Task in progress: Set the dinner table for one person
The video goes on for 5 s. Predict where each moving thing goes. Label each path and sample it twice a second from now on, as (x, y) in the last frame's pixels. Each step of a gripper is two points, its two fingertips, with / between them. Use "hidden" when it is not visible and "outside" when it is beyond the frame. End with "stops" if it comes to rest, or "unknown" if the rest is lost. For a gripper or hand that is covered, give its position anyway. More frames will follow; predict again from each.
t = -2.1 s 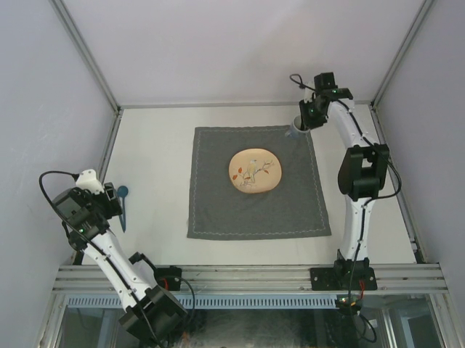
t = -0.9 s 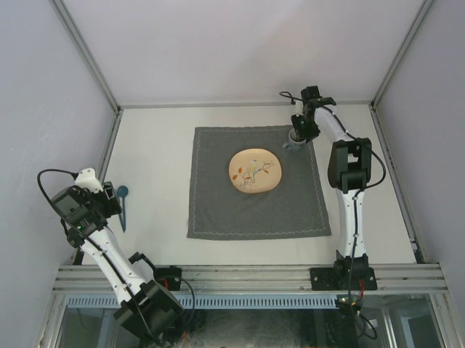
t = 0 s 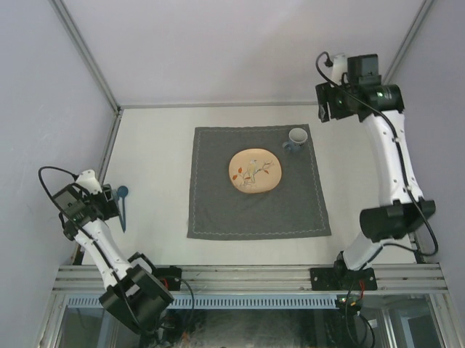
blue spoon: (124, 205) (124, 205) (124, 205) (124, 205) (124, 205) (125, 203) (134, 197) (173, 176) (226, 171) (269, 185) (283, 194)
blue fork: (118, 208) (118, 208) (118, 208) (118, 208) (120, 208) (123, 206) (133, 200) (171, 180) (222, 176) (263, 189) (278, 197)
robot's left gripper: (98, 211)/(116, 206) (110, 224)/(124, 222) (107, 215)/(120, 214) (114, 214)/(126, 212) (120, 213)/(129, 213) (124, 212)/(125, 212) (124, 200)/(125, 200) (149, 172)/(150, 172) (220, 182)/(220, 182) (263, 193)/(263, 193) (281, 208)/(281, 208)
robot's right gripper: (322, 115)/(340, 110) (352, 146)/(372, 145) (355, 153)/(375, 153) (355, 153)/(374, 152) (353, 153)/(372, 152) (353, 153)/(372, 152) (352, 153)/(371, 152) (349, 156)/(367, 156) (347, 161)/(364, 161) (356, 160)/(375, 160) (360, 167)/(379, 167)

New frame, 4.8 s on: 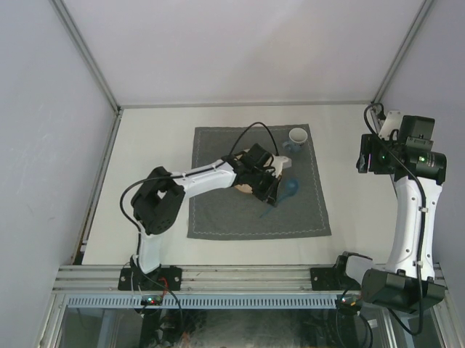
robot's left gripper: (276, 205)/(277, 205) (276, 199)/(276, 199) (275, 200)/(276, 201) (269, 203)/(275, 209) (264, 202)/(270, 208) (264, 204)/(269, 209) (265, 206)/(270, 211) (265, 208)/(270, 212) (269, 209)/(271, 212) stops

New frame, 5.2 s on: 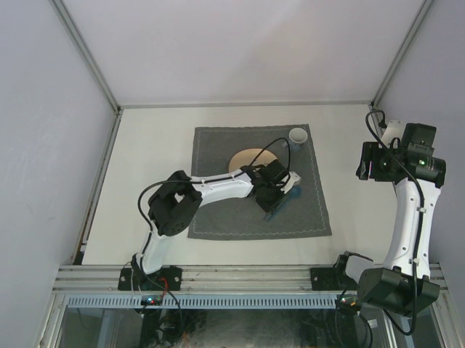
robot's left gripper: (271, 210)/(273, 213) (276, 212)/(276, 212) (275, 211)/(275, 211) (275, 209)/(279, 213) (278, 204)/(282, 208) (278, 199)/(282, 203) (284, 186)/(289, 191) (281, 192)/(285, 196) (282, 196)/(286, 201) (284, 200)/(286, 202) (286, 201)/(286, 201)

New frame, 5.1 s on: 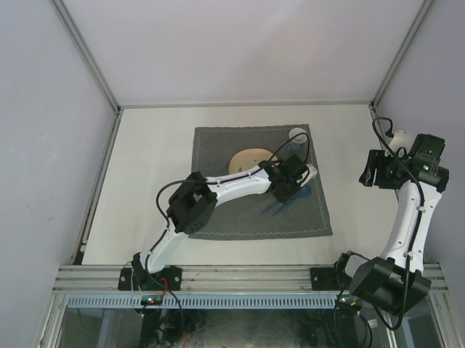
blue fork: (282, 199) (262, 177) (223, 168) (214, 186) (217, 199) stops
robot's left gripper: (285, 199)/(285, 199) (278, 179)/(278, 179) (219, 163)/(219, 163) (216, 184)/(216, 184) (217, 199)/(217, 199) (219, 198)/(219, 198) (216, 197)/(219, 197) (200, 177)/(224, 177) (138, 170)/(163, 166) (133, 175)/(158, 170) (128, 175)/(153, 171)
robot's right gripper: (362, 179)/(378, 181) (361, 179)/(377, 180) (358, 176)/(375, 177) (352, 174)/(369, 175) (352, 174)/(368, 175) (352, 174)/(368, 175) (352, 174)/(368, 175) (342, 173)/(359, 172) (293, 201)/(301, 187) (285, 204)/(293, 194) (292, 210)/(293, 197)

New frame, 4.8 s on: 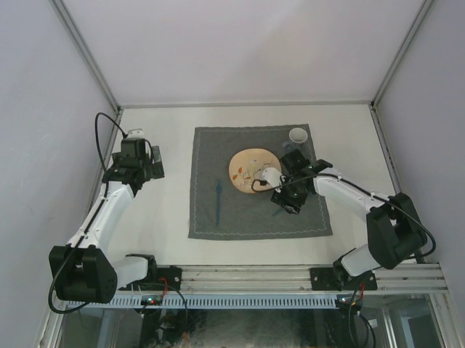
blue spoon: (294, 199) (294, 199) (294, 199) (295, 199) (296, 200) (298, 202) (298, 194) (311, 196) (314, 194) (309, 196) (278, 182)
robot's left gripper: (130, 175)/(156, 171) (124, 176)/(150, 171) (122, 176)/(148, 171) (121, 176)/(146, 171) (121, 176)/(147, 171) (121, 176)/(147, 171) (121, 176)/(146, 171) (119, 177)/(145, 172) (117, 180)/(142, 174) stops
robot's right gripper: (288, 212)/(292, 200) (294, 209)/(292, 198) (292, 210)/(290, 203) (289, 208)/(288, 203) (289, 207)/(288, 204) (289, 206)/(289, 205) (292, 202)/(292, 201) (295, 205)/(295, 204) (308, 211)/(307, 210) (311, 214)/(310, 214) (270, 188)/(269, 187)

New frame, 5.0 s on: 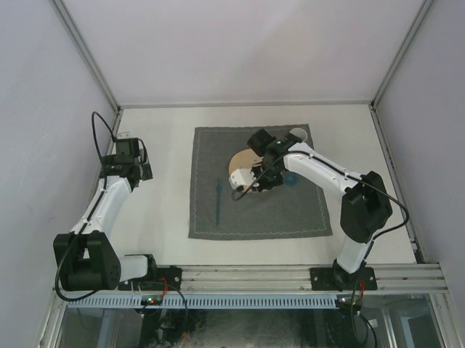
blue spoon: (275, 181) (292, 191) (300, 195) (311, 198) (300, 196) hidden hidden (296, 195) stops
robot's left gripper: (115, 181)/(140, 175) (115, 181)/(141, 175) (115, 182)/(140, 176) (113, 182)/(138, 176) (106, 179)/(132, 172) (103, 180)/(129, 173) (99, 182)/(125, 174) (96, 187)/(121, 178) stops
robot's right gripper: (269, 188)/(269, 187) (286, 187)/(286, 187) (288, 206)/(288, 205) (309, 215)/(308, 214) (305, 208)/(304, 207) (293, 200)/(292, 200) (294, 200)/(270, 192) (260, 164)/(276, 148) (264, 162)/(285, 166) (249, 164)/(265, 173) (261, 171)/(281, 183)

